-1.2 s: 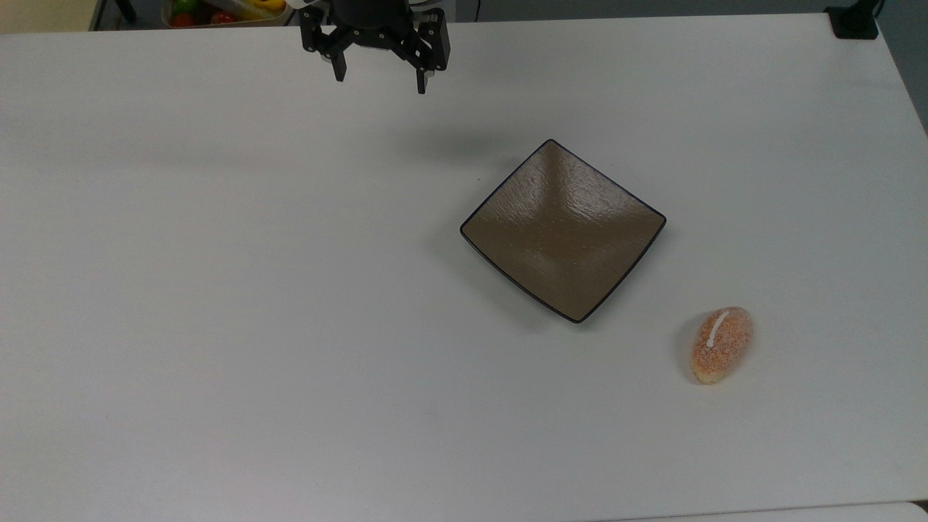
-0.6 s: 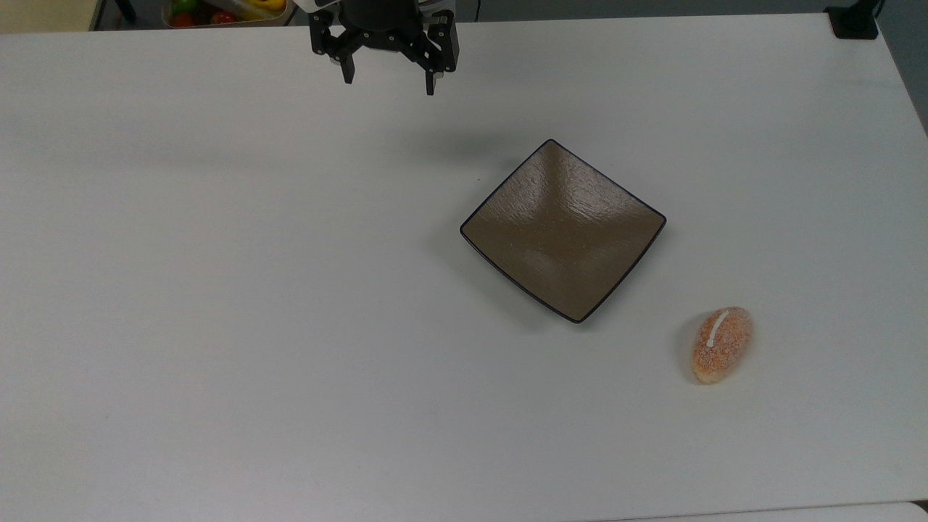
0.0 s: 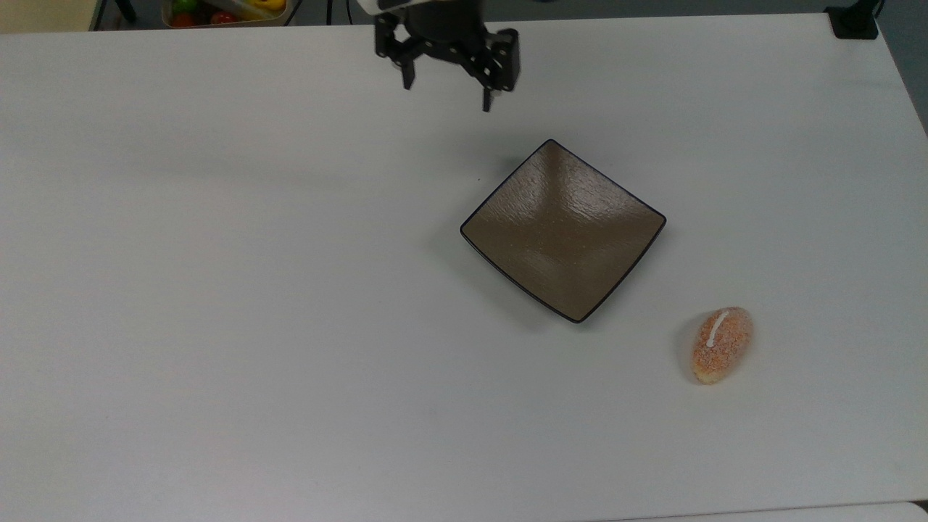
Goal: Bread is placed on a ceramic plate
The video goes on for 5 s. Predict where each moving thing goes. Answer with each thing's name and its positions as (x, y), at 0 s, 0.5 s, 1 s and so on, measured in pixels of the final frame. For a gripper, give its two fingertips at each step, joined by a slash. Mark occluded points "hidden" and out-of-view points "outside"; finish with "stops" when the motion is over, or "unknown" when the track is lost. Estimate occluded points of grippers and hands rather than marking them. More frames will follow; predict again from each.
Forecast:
sesame bread roll: (722, 345) (722, 345) (722, 345) (722, 345) (722, 345) (722, 345) (721, 345) (725, 342) (735, 320) (667, 262) (600, 226)
gripper: (410, 84)/(482, 104) (543, 158)/(613, 182) (639, 230)/(710, 251) (656, 284)/(724, 305) (677, 311)/(746, 327) (689, 318)/(759, 329) (694, 326)/(750, 334) (713, 331)/(738, 335) (730, 308)/(759, 309) (666, 252)/(694, 254) (586, 198)/(612, 202)

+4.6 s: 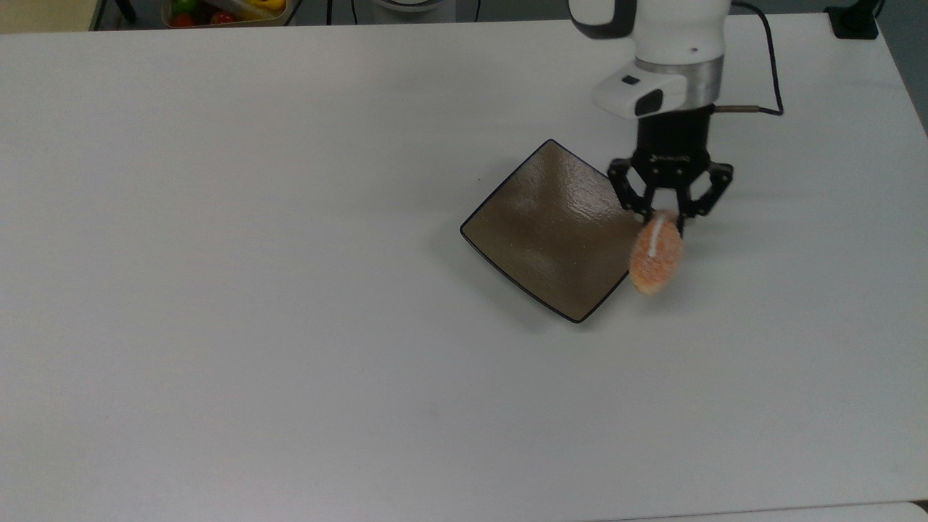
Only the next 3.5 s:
sesame bread roll: (655, 252) (591, 222) (568, 225) stops
gripper: (652, 240)/(680, 243) (580, 199)/(606, 204) (556, 204)/(608, 215) (549, 197)/(613, 210) (502, 128)/(568, 135) (445, 82)/(515, 87) (386, 82)/(458, 93) (364, 79)/(437, 93)

